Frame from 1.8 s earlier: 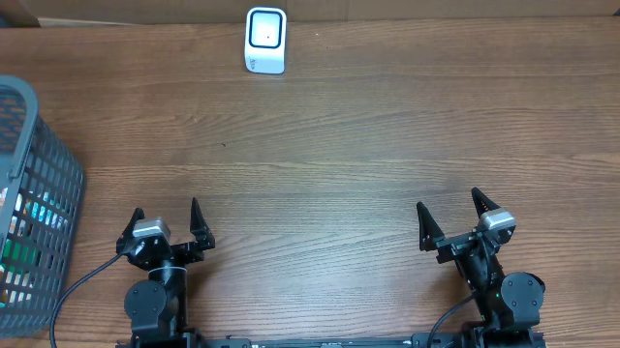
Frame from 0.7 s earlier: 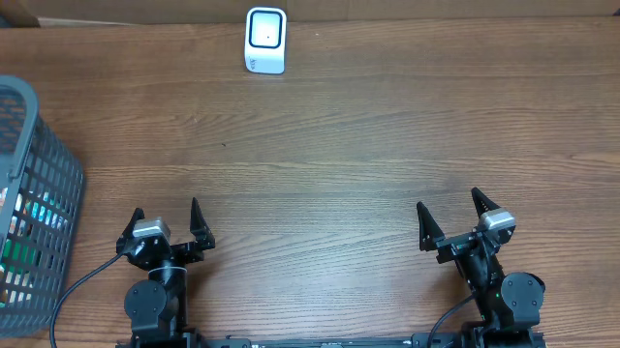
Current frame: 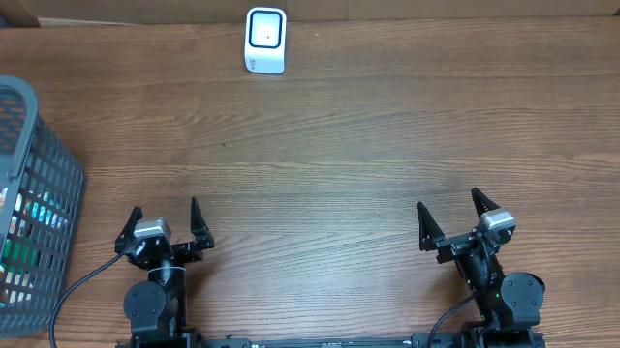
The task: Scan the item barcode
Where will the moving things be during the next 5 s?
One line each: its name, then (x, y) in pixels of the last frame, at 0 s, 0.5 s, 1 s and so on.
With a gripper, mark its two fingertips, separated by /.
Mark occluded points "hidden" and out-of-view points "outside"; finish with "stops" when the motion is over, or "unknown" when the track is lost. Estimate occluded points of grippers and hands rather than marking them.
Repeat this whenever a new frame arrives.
green-lidded jar: (19, 255) (19, 255) (19, 255) hidden (19, 255) (19, 255) (19, 255) (19, 255) hidden hidden (61, 86)
robot's left gripper: (140, 209)/(192, 200) (131, 184)/(189, 178) (138, 109)/(194, 103) (34, 89)/(85, 55) outside outside outside (5, 289)/(23, 241) (16, 278)/(28, 251) outside (45, 80)/(71, 54)

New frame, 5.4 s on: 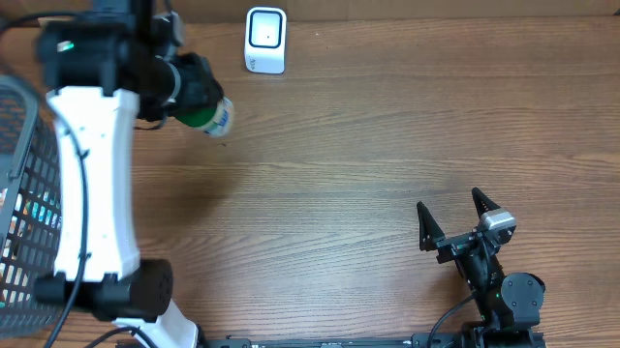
green-lidded jar: (207, 113) (221, 126) (235, 138) (249, 151) (249, 151) (249, 151) (249, 151) (249, 151) (249, 151) (249, 151) hidden
orange tissue packet: hidden hidden hidden hidden hidden hidden hidden (23, 226) hidden (139, 85) (238, 124)
robot's left gripper: (184, 102)/(215, 93) (237, 143)/(263, 139) (236, 142)/(263, 140) (197, 113)/(246, 103) outside outside (0, 230)/(26, 197) (18, 212)/(19, 211) outside (40, 80)/(41, 79) (266, 115)/(268, 115)

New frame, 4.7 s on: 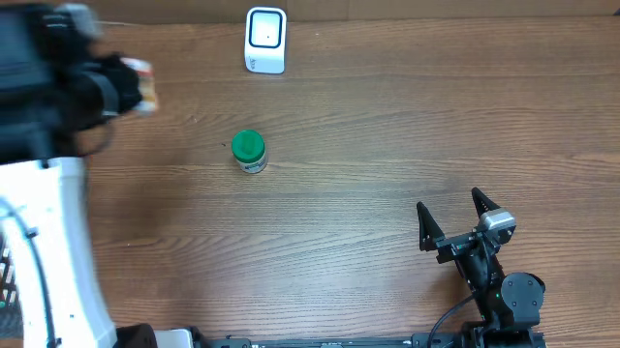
orange tissue packet: (139, 85) (303, 151) (306, 189) stops
robot's left gripper: (142, 81)/(144, 80) (310, 141)/(311, 142) (292, 162)/(320, 167) (293, 129)/(331, 135) (248, 78)/(299, 78) (136, 60)/(183, 42) (112, 61)/(159, 43) (26, 72)/(90, 47) outside outside outside

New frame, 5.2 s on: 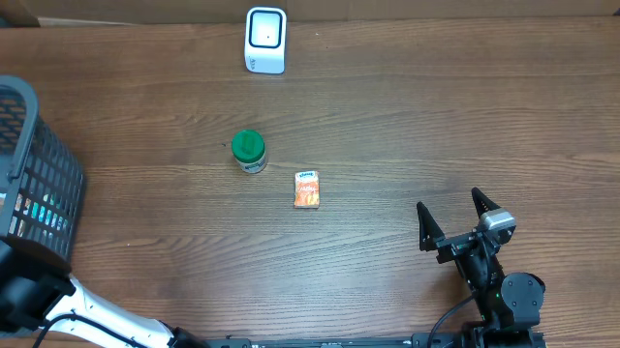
teal tissue packet: (46, 212) (47, 214) (50, 219) (38, 201) (2, 140) (67, 139) (153, 148) (204, 163) (222, 182) stops
robot's left gripper: outside (11, 226)/(30, 198) (43, 225)/(49, 216) (34, 202)/(34, 202) outside (110, 96)/(111, 96) (183, 135)/(184, 135) (201, 173)/(203, 172) (210, 189)/(241, 176) (161, 130)/(208, 113) outside/(30, 53)

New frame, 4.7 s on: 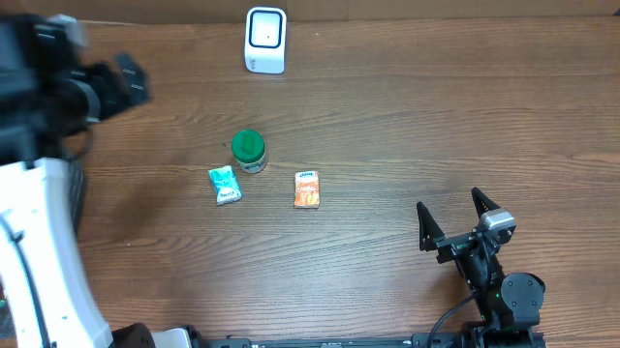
robot's left gripper: (77, 96)/(131, 70) outside outside outside/(16, 215) outside/(33, 223) outside/(38, 228) outside/(31, 224) (5, 236)/(5, 235) (3, 223)/(3, 223) outside outside

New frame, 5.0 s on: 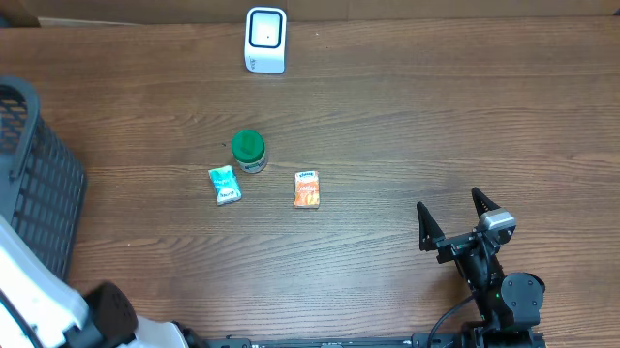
beige and brown snack pouch: hidden (167, 85) (300, 118) (324, 132) (338, 146) (348, 158) stops
robot's left gripper: outside (191, 75)/(191, 75) (316, 123)/(316, 123) (339, 141)/(339, 141) (324, 138)/(366, 155) (315, 112)/(360, 127) (199, 53)/(253, 52) outside outside outside outside

